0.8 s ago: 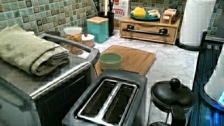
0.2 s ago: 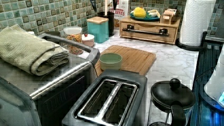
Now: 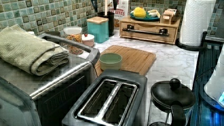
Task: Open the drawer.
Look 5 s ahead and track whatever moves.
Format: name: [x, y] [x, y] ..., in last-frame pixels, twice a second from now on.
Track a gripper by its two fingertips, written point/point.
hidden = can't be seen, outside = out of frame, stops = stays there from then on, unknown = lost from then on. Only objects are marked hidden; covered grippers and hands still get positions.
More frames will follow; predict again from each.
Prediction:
black robot gripper: [97, 13]/[115, 10] [104, 16]/[118, 14] [118, 21]/[125, 17] [122, 20]/[128, 16] [126, 19]/[132, 15] [140, 29]/[143, 24] [149, 34]/[151, 28] [147, 36]/[150, 30] [144, 37]/[148, 32] [140, 38]/[146, 33] [137, 39]/[144, 33]

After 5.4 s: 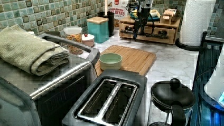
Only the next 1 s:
wooden drawer with black handle: [149, 29] [145, 34] [142, 37]
black robot gripper: [134, 40]/[142, 34] [127, 47]/[136, 40] [123, 51]/[133, 43]

